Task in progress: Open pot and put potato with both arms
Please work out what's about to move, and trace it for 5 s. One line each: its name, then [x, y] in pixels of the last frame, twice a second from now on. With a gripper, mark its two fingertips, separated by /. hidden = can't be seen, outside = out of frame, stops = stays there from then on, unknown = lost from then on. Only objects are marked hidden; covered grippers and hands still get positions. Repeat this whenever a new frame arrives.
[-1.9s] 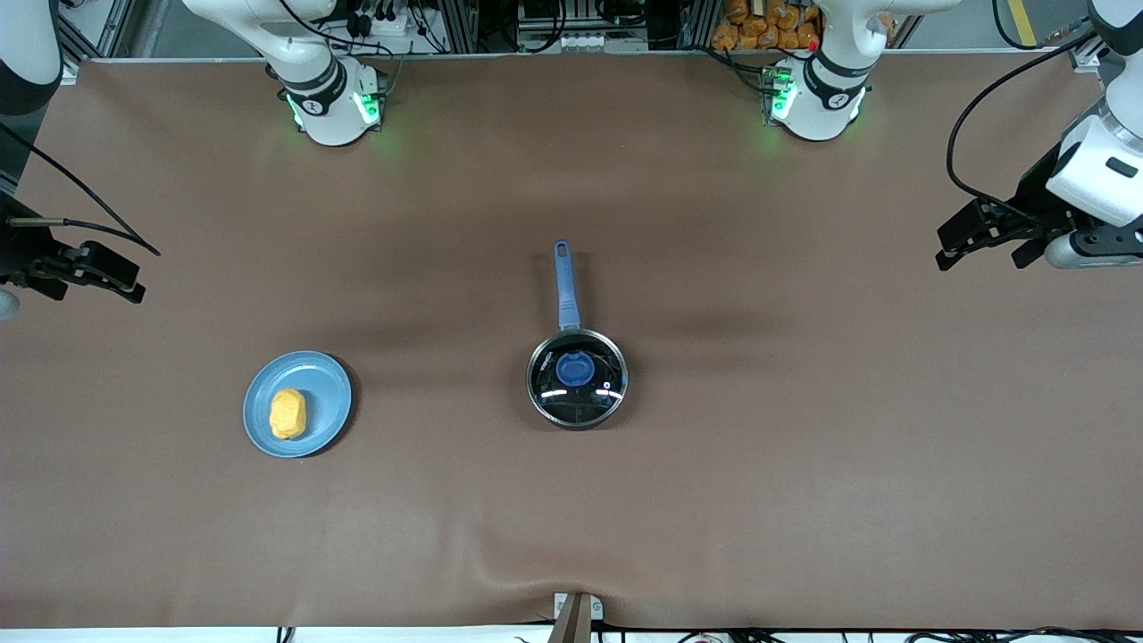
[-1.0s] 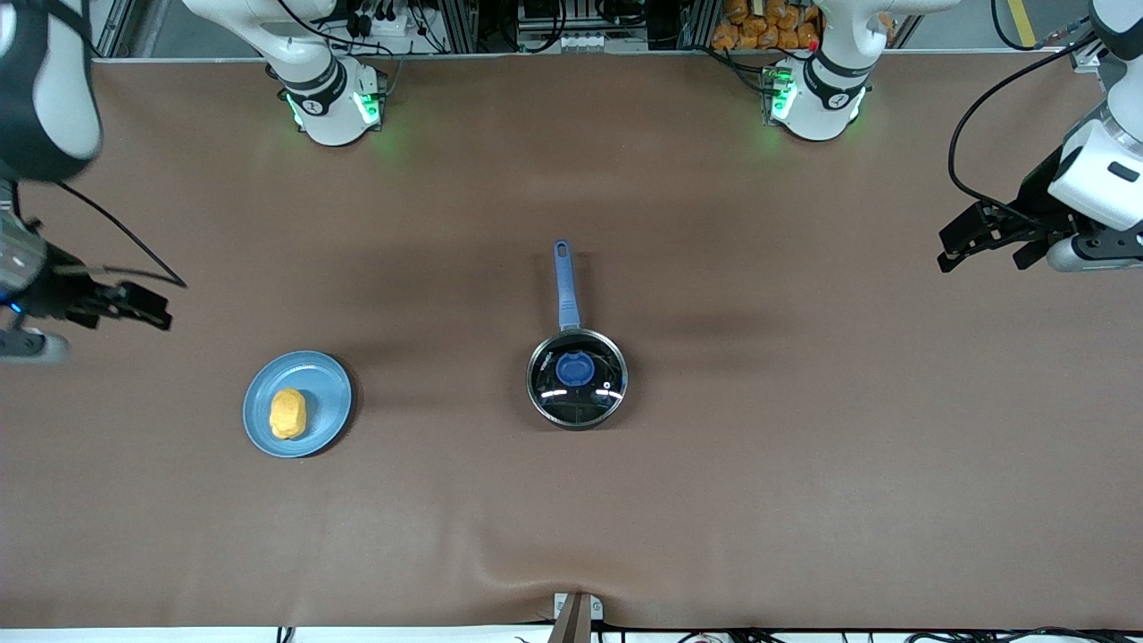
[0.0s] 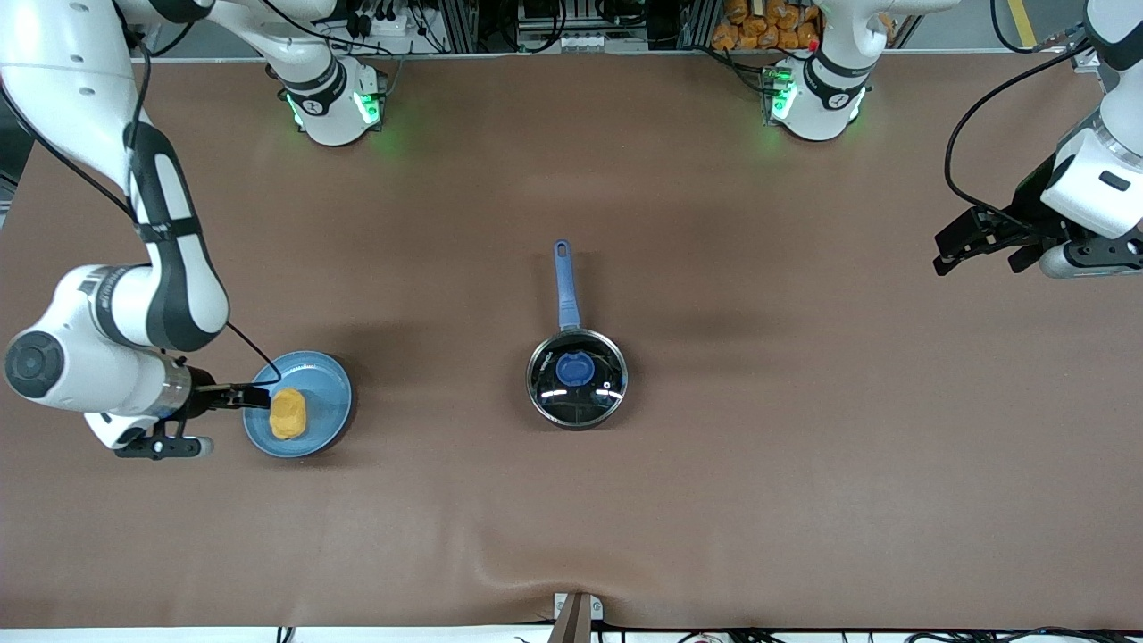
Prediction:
yellow potato: [288, 414] [288, 414] [288, 414] [288, 414] [285, 413] [272, 408] [259, 403] [261, 396] [282, 387] [319, 378] [424, 357]
glass lid with blue knob: [577, 379] [577, 379] [577, 379] [577, 379] [577, 379] [577, 379] [577, 379] [576, 379] [574, 380] [588, 380] [655, 379]
robot's left gripper: [940, 270]/[1010, 265] [938, 269]/[1008, 265] [826, 281]/[893, 279] [685, 321]/[746, 320] [603, 351]/[658, 347] [560, 363]/[614, 358] [554, 370]/[606, 367] [550, 370]/[600, 366] [557, 374]/[589, 370] [568, 375]/[593, 371] [642, 376]/[668, 372]
robot's right gripper: [215, 404]/[265, 403] [248, 412]/[292, 412] [260, 415]/[303, 416] [273, 415]/[300, 416] [275, 417]/[302, 417] [257, 421]/[286, 420] [250, 413]/[280, 411] [242, 394]/[273, 393] [268, 387]/[301, 387] [296, 385]/[330, 385] [412, 353]/[448, 351]

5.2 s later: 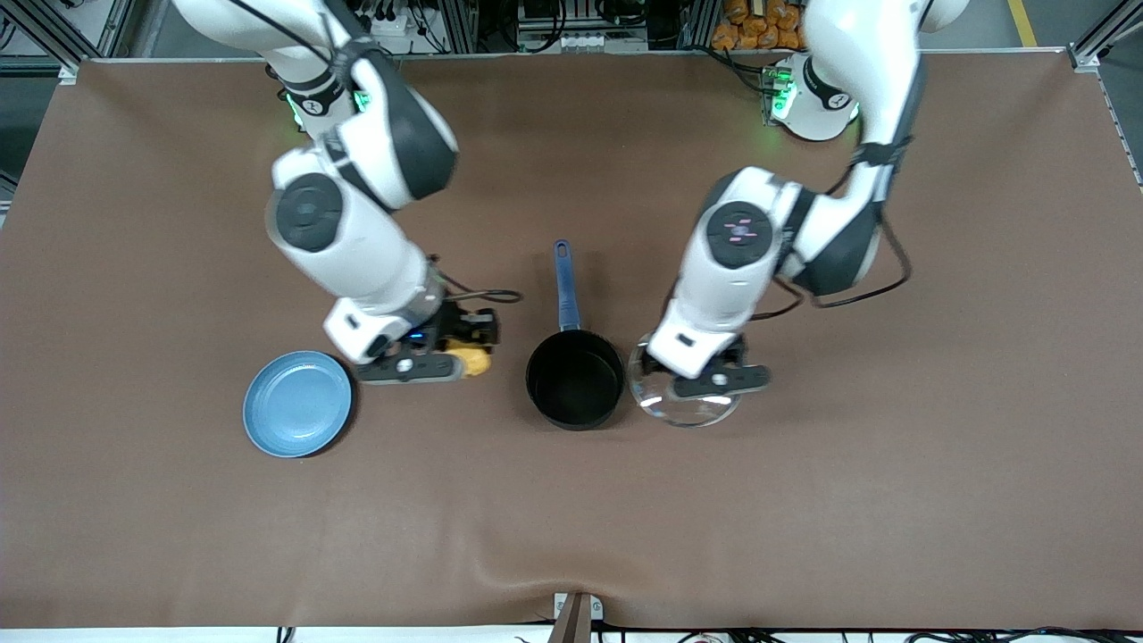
yellow potato: [468, 348] [525, 370] [564, 383] [580, 385] [589, 381] [587, 383] stops
glass lid with blue knob: [684, 379] [782, 363] [790, 369] stops
robot's left gripper: [674, 372]/[700, 368] [784, 357]/[810, 355] [774, 367]/[798, 365] [787, 369]/[809, 367] [776, 369]/[816, 367] [784, 377]/[835, 375] [838, 329]/[897, 326] [915, 257]/[983, 253] [955, 226]/[1030, 222] [939, 231]/[1016, 235] [914, 246]/[988, 250]
robot's right gripper: [453, 350]/[488, 348] [508, 373]/[541, 369] [552, 389]/[583, 383] [564, 388]/[593, 382] [573, 383]/[601, 376] [570, 386]/[598, 379] [555, 396]/[602, 385] [500, 407]/[555, 401] [343, 384]/[407, 390] [199, 368]/[268, 371] [100, 346]/[170, 347]

